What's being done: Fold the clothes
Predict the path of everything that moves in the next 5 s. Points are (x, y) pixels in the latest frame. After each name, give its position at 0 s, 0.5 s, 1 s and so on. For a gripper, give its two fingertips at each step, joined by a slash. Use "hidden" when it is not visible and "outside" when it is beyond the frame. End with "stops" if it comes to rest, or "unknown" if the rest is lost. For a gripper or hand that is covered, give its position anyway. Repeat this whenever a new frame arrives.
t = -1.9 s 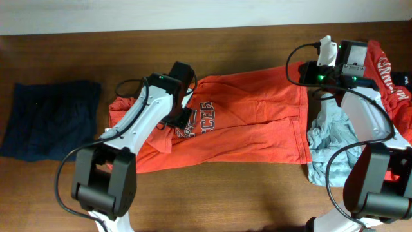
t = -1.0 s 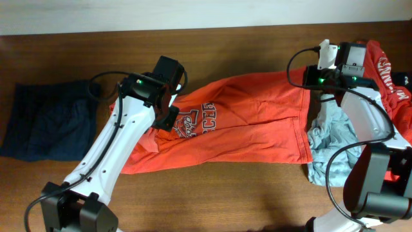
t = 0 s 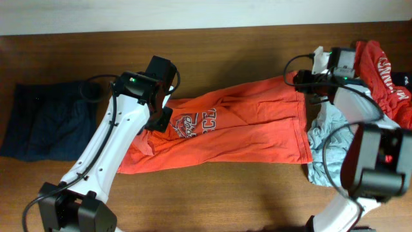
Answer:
robot's right gripper: (294, 80)/(306, 81) (288, 76)/(300, 79) (290, 73)/(298, 75) (294, 73)/(294, 73) (295, 70)/(299, 71) (291, 67)/(300, 69) (293, 70)/(295, 70) (285, 69)/(299, 73) (286, 70)/(291, 72) (291, 74)/(295, 75) (296, 76)/(300, 76)

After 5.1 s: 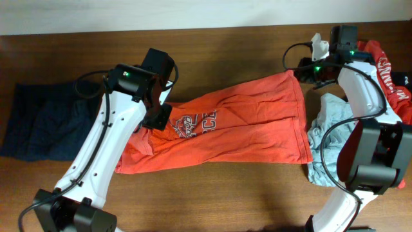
orange printed T-shirt: (223, 127) (221, 128) (222, 127) (222, 127) (216, 131) (210, 133) stops
robot's left gripper: (149, 121)/(149, 122) (151, 120)/(152, 120) (152, 120)/(153, 121) (151, 122)/(152, 122) (147, 128)/(149, 129) (146, 128)/(149, 128) (146, 126)/(149, 128) (164, 120)/(177, 123) (176, 125)/(185, 129) (183, 129)/(189, 133) (183, 132)/(183, 132)
robot's right gripper: (294, 73)/(303, 74) (281, 69)/(292, 72) (289, 73)/(290, 73) (295, 71)/(295, 71) (302, 94)/(302, 94) (314, 101)/(314, 101) (318, 107)/(320, 107) (289, 102)/(304, 103) (284, 100)/(299, 103) stops

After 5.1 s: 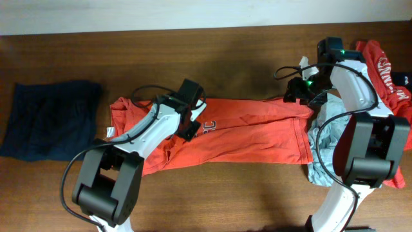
robot's left gripper: (183, 129)/(183, 129) (177, 131)/(177, 131) (176, 126)/(176, 126) (176, 126)/(176, 126) (175, 126)/(175, 126) (175, 126)/(175, 126) (175, 126)/(175, 126) (172, 120)/(172, 120) (165, 124)/(165, 124) (154, 122)/(166, 128) (148, 125)/(167, 131)
robot's right gripper: (284, 100)/(299, 103) (285, 102)/(302, 105) (287, 110)/(305, 115) (290, 114)/(301, 118) (297, 112)/(297, 112) (298, 107)/(303, 109) (302, 107)/(304, 108) (307, 107)/(308, 107) (310, 121)/(311, 121) (309, 121)/(321, 125) (306, 119)/(320, 124)

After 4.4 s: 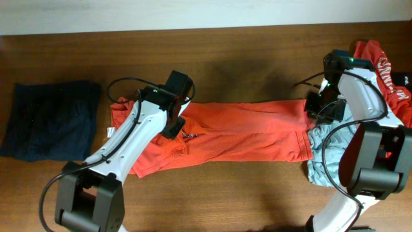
orange printed T-shirt: (208, 134) (208, 134) (208, 134) (203, 134) (195, 134) (190, 135) (191, 135) (192, 135) stops
robot's left gripper: (157, 123)/(166, 129) (146, 123)/(168, 131) (149, 135)/(149, 135) (137, 141)/(137, 141) (119, 141)/(119, 141) (119, 141)/(119, 141) (119, 141)/(120, 141) (119, 141)/(120, 141) (120, 141)/(122, 140) (121, 138)/(125, 136) (106, 118)/(124, 113)
robot's right gripper: (310, 122)/(317, 124) (307, 120)/(321, 125) (280, 108)/(290, 111) (268, 109)/(279, 111) (279, 115)/(286, 117) (279, 124)/(284, 125) (279, 124)/(282, 124) (280, 141)/(280, 141) (295, 144)/(296, 144) (294, 137)/(297, 138) (290, 115)/(311, 122)

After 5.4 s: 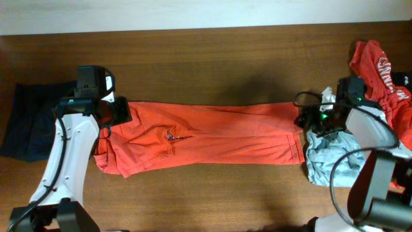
light blue garment: (341, 146) (347, 148) (353, 150) (356, 151) stops
robot's right gripper: (295, 122)/(313, 130) (304, 127)/(321, 137) (339, 130)/(354, 143) (317, 107)/(331, 120) (298, 118)/(316, 127) (288, 122)/(302, 131) (283, 122)/(293, 133) (284, 125)/(296, 139) (283, 128)/(294, 138) (277, 131)/(283, 135) (288, 139)/(288, 139)

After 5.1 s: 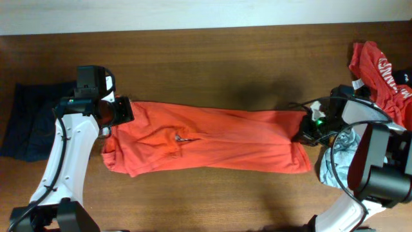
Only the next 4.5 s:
orange printed T-shirt: (201, 138) (218, 134) (236, 130) (233, 132) (216, 133) stops
robot's left gripper: (108, 118)/(128, 112) (108, 116)/(128, 110) (100, 117)/(120, 110) (99, 118)/(119, 110) (82, 115)/(103, 106) (81, 115)/(103, 106) (82, 115)/(103, 106) (82, 115)/(105, 105) (154, 108)/(155, 108) (173, 124)/(173, 124)
robot's right gripper: (294, 141)/(295, 141) (329, 127)/(329, 127) (342, 95)/(343, 96) (279, 87)/(279, 87) (217, 93)/(218, 93) (185, 118)/(186, 118) (173, 126)/(183, 124) (180, 122)/(189, 119) (236, 121)/(240, 121) (248, 145)/(252, 144)

